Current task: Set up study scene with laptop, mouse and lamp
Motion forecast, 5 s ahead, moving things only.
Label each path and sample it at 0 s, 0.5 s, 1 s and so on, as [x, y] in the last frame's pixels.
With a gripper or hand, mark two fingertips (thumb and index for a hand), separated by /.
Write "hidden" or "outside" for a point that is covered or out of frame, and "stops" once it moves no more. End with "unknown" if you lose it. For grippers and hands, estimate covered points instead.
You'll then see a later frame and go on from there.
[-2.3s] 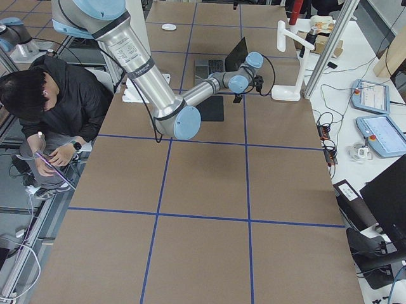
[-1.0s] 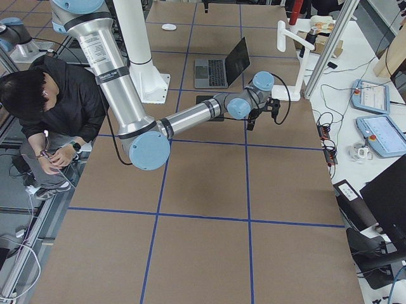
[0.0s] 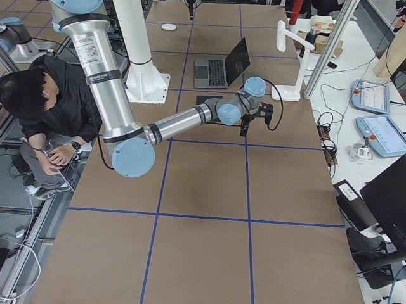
hand on the right: [49, 153]/[48, 160] [52, 157]/[52, 164] [54, 161]/[55, 168] [55, 161]/[56, 169] [54, 159]/[53, 166] [53, 156]/[50, 164] [52, 156]/[50, 164] [51, 156]/[49, 164] [52, 157]/[51, 166] [56, 159]/[57, 168] [59, 162]/[62, 171]
robot's left gripper: [189, 14]/[190, 19] [185, 19]/[185, 24] [180, 21]/[180, 26] [177, 18]/[176, 23] [174, 19]/[172, 24] [170, 20]/[169, 26] [169, 21]/[167, 27] stops
robot's right gripper: [245, 119]/[242, 134] [242, 122]/[240, 138] [240, 124]/[238, 139] stops

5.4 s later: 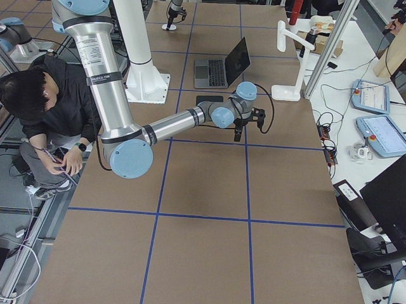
white computer mouse: [169, 27] [169, 27] [169, 27] [168, 32] [167, 36] [166, 40] [171, 48] [177, 58] [187, 70] [198, 83] [203, 89]
hand on the right: [62, 163]/[66, 173] [62, 163]/[66, 173] [62, 163]/[65, 173] [60, 161]/[61, 170] [58, 159]/[56, 167] [55, 157]/[51, 164] [51, 156]/[49, 164] [48, 156]/[47, 163] outside outside outside
robot's left gripper: [167, 24]/[165, 29] [167, 25]/[165, 29] [166, 25]/[165, 29] [164, 28]/[163, 31] [160, 29]/[160, 31] [163, 38]/[163, 40] [167, 47]/[168, 50] [172, 56]/[174, 60] [182, 70]/[184, 74] [194, 81]/[197, 86] [203, 91]/[205, 96]
robot's right gripper: [238, 126]/[236, 140] [238, 126]/[236, 140] [236, 125]/[234, 140] [236, 125]/[234, 140] [235, 125]/[234, 140] [235, 126]/[233, 140] [234, 127]/[232, 142] [233, 129]/[231, 144] [233, 135]/[230, 150] [231, 147]/[228, 163] [230, 154]/[227, 171]

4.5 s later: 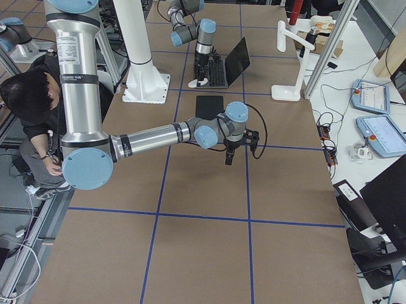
white computer mouse: [198, 83] [203, 89] [208, 95] [211, 99] [211, 100] stops
robot's left gripper: [195, 82]/[197, 86] [203, 92]/[205, 96] [207, 95]/[208, 100] [209, 97]/[209, 103] [210, 98]/[209, 104] [209, 97]/[209, 104] [209, 97]/[208, 104] [209, 94]/[209, 103] [211, 80]/[210, 90] [212, 58]/[211, 66] [211, 36]/[209, 44]
robot's right gripper: [231, 147]/[228, 163] [230, 154]/[227, 171] [230, 155]/[227, 172] [230, 155]/[227, 172] [230, 155]/[227, 172] [230, 155]/[227, 171] [230, 154]/[227, 171] [230, 154]/[227, 171] [227, 163]/[226, 181] [215, 184]/[214, 204] [214, 194]/[212, 215]

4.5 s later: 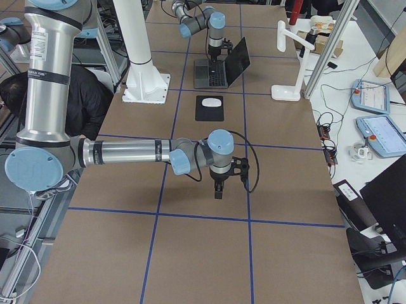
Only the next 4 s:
robot's left gripper: [212, 58]/[211, 66] [211, 36]/[210, 43] [223, 15]/[220, 22] outside/[229, 2] outside stops
robot's right gripper: [215, 185]/[213, 205] [214, 194]/[212, 215] [213, 192]/[209, 214] [210, 189]/[204, 210] [209, 189]/[203, 210] [211, 185]/[204, 206] [213, 182]/[207, 202] [212, 183]/[206, 204] [211, 187]/[206, 208]

